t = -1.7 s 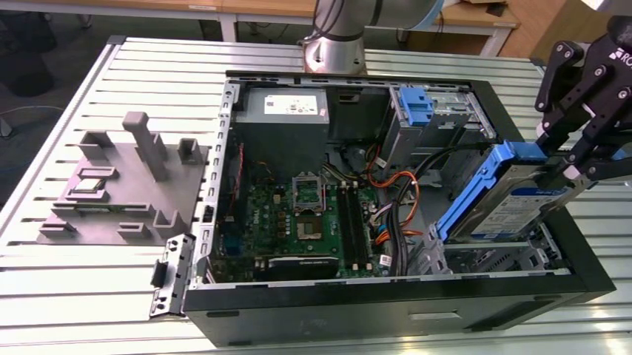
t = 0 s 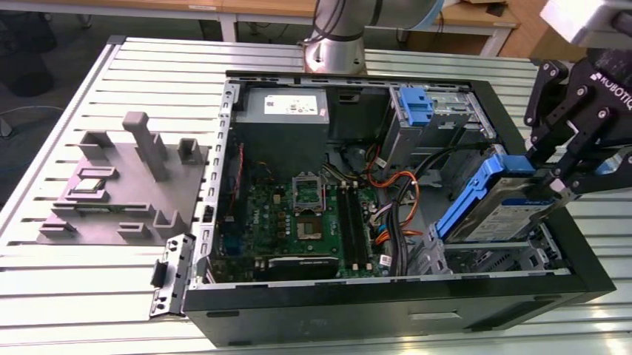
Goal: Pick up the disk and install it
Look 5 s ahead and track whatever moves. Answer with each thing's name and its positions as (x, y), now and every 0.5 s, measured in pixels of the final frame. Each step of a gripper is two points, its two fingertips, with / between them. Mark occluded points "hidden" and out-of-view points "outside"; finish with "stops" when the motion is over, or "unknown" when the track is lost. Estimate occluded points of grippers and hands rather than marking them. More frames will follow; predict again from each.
hard disk in blue caddy: (507, 204) (502, 209) (497, 213) (494, 217) (492, 220) (485, 228) (478, 236) (471, 245) (464, 253) stops
black two-finger gripper: (520, 181)/(528, 197) (515, 188)/(521, 204) (509, 194)/(516, 209) (505, 198)/(511, 213) (502, 201)/(508, 216) (498, 201)/(506, 218) (495, 200)/(505, 219) (491, 200)/(504, 221) stops

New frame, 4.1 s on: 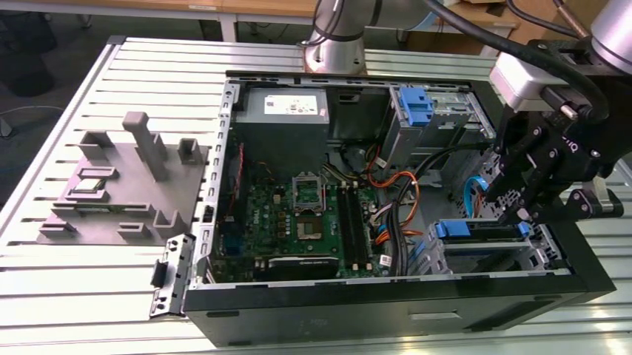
black two-finger gripper: (487, 199)/(503, 223) (487, 199)/(503, 223) (486, 199)/(503, 222) (486, 198)/(503, 222) (486, 198)/(504, 222) (486, 197)/(504, 221) (486, 196)/(505, 220) (487, 195)/(505, 219) (486, 193)/(504, 216) (484, 189)/(503, 213) (482, 186)/(500, 210)

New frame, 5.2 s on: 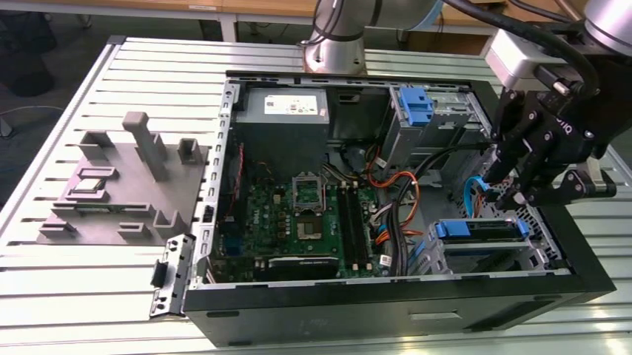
black two-finger gripper: (481, 184)/(499, 208) (481, 184)/(499, 208) (481, 186)/(499, 209) (480, 188)/(498, 212) (480, 189)/(497, 212) (479, 191)/(496, 214) (479, 193)/(495, 214) (480, 195)/(493, 213) (481, 197)/(491, 211) stops

